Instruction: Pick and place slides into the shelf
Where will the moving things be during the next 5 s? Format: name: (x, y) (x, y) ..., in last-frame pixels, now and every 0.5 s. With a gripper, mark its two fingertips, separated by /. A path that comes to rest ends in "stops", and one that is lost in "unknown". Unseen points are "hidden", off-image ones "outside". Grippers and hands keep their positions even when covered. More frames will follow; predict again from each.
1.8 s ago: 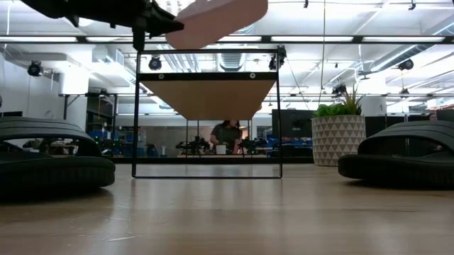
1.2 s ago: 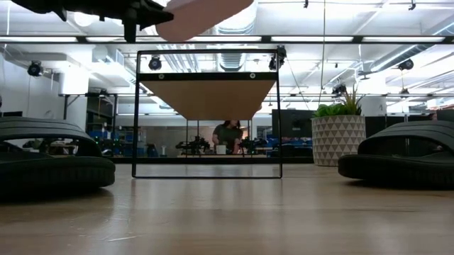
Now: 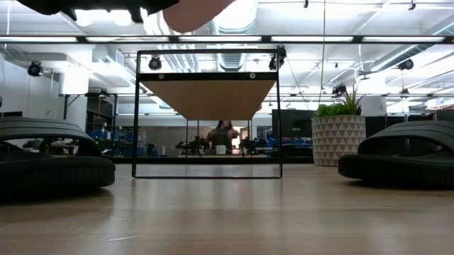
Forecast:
pink slide sandal: (203, 1) (206, 20) (208, 30) (215, 45) (221, 64) (223, 79) hidden hidden hidden (228, 76) (234, 90)
robot's left gripper: outside outside outside outside (157, 9)/(156, 8) (159, 12)/(158, 11) (161, 14)/(160, 14) (162, 17)/(161, 16) (163, 19)/(162, 18) (164, 21)/(163, 21) (165, 23)/(163, 23)
robot's right gripper: outside (235, 0)/outside (233, 13)/(231, 11) (252, 24)/(251, 21) (244, 67)/(242, 65) (243, 83)/(241, 79) (256, 103)/(250, 94) (260, 100)/(255, 92) (269, 93)/(264, 87) (266, 75)/(262, 72) (278, 94)/(270, 93)

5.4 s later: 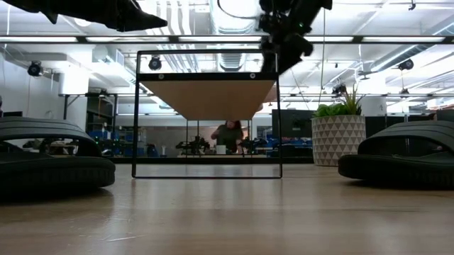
pink slide sandal: (234, 91) (234, 91) (234, 91) (234, 91) (225, 87) (228, 86) (223, 94) stops
robot's left gripper: (165, 24)/(164, 24) (165, 23)/(164, 23) (159, 29)/(158, 30) (154, 24)/(153, 25) (155, 26)/(154, 26) (155, 27)/(154, 27) (156, 28)/(155, 28) (156, 28)/(155, 29) (156, 28)/(155, 29) (157, 30)/(156, 30) (160, 36)/(159, 37)
robot's right gripper: (269, 80)/(259, 78) (237, 76)/(226, 65) (221, 83)/(214, 73) (216, 77)/(216, 76) (210, 69)/(210, 68) (213, 70)/(213, 70) (207, 80)/(207, 80) (208, 78)/(208, 78) (210, 81)/(210, 81) (209, 80)/(208, 78) (210, 82)/(205, 74)

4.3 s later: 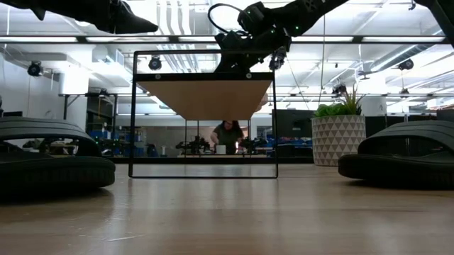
robot's left gripper: (156, 28)/(155, 29) (160, 35)/(158, 35) (160, 35)/(159, 36) (162, 58)/(160, 59) (171, 80)/(171, 80) (170, 90)/(170, 90) (172, 96)/(172, 96) (170, 95)/(170, 95) (160, 56)/(159, 56) (158, 35)/(154, 34) (145, 54)/(139, 45)
robot's right gripper: (209, 80)/(209, 80) (209, 81)/(206, 75) (212, 83)/(208, 75) (221, 72)/(219, 65) (229, 43)/(229, 38) (229, 47)/(229, 43) (229, 49)/(229, 45) (231, 52)/(230, 48) (247, 37)/(247, 34) (274, 11)/(274, 11) (286, 7)/(285, 15)

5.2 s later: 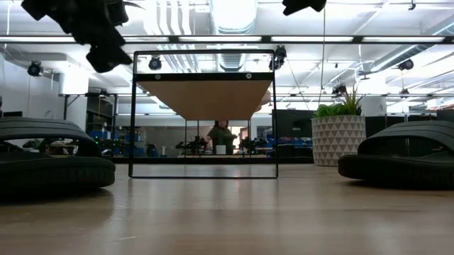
black slide sandal: (32, 157) (32, 157) (32, 157) (32, 157) (31, 158) (31, 158) (30, 159) (7, 143) (18, 79) (79, 4) (116, 2)
robot's left gripper: (129, 60)/(123, 43) (85, 81)/(85, 58) (71, 109)/(74, 90) (52, 111)/(57, 90) (24, 138)/(26, 120) (20, 137)/(19, 114) (19, 130)/(14, 117) outside outside outside outside
robot's right gripper: (286, 6)/(286, 14) (287, 8)/(286, 14) (287, 9)/(286, 14) (287, 9)/(286, 14) (287, 9)/(286, 14) (288, 10)/(287, 15) (287, 10)/(286, 15) (287, 10)/(286, 15) (287, 11)/(286, 16) outside/(278, 3) outside

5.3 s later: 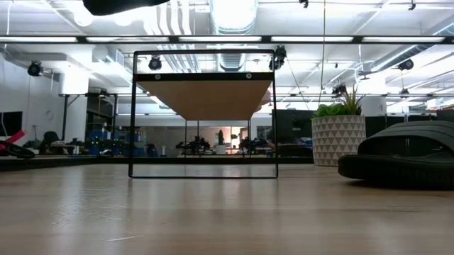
black slide sandal: (138, 0) (151, 0) (158, 0) (164, 0) (167, 0) hidden (229, 2) (231, 23) (210, 55) (208, 59) (209, 61)
robot's right gripper: outside outside outside outside outside outside outside (279, 23)/(278, 21) (260, 51)/(259, 50) (262, 67)/(256, 61) (261, 73)/(250, 69)

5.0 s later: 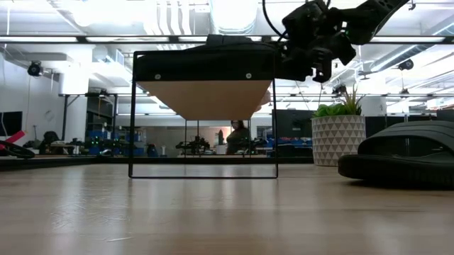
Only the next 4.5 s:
black slide sandal: (209, 61) (214, 64) (221, 64) (220, 67) (220, 68) (220, 68) (220, 68) (219, 67) stops
robot's right gripper: (261, 73)/(250, 69) (280, 76)/(261, 76) (295, 71)/(272, 76) (299, 64)/(276, 71) (286, 61)/(264, 57) (280, 57)/(265, 51) (268, 64)/(254, 57) (261, 64)/(248, 58) (256, 62)/(256, 61) (258, 58)/(258, 58)

